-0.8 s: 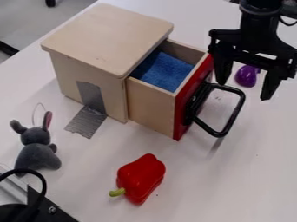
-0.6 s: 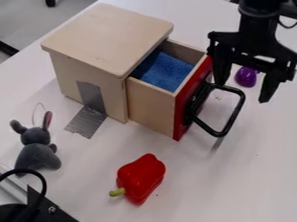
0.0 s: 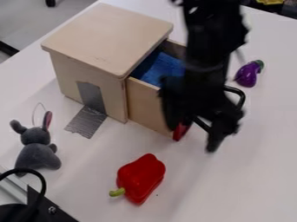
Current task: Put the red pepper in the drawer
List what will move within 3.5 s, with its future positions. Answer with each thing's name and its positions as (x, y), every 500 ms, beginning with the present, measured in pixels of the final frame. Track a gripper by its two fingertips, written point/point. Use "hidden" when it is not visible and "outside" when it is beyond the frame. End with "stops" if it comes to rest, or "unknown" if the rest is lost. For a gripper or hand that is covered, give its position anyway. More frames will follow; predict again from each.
red bell pepper: (140, 179) (141, 175) (148, 149) (155, 124) (161, 83) (166, 67) (169, 75) (172, 77)
black robot gripper: (172, 130)/(210, 152) (131, 159)/(161, 186) (136, 139)/(168, 164) (141, 119)/(176, 143) (147, 83)/(182, 98) (152, 65)/(186, 76) (153, 62)/(190, 74) (152, 45)/(190, 56)

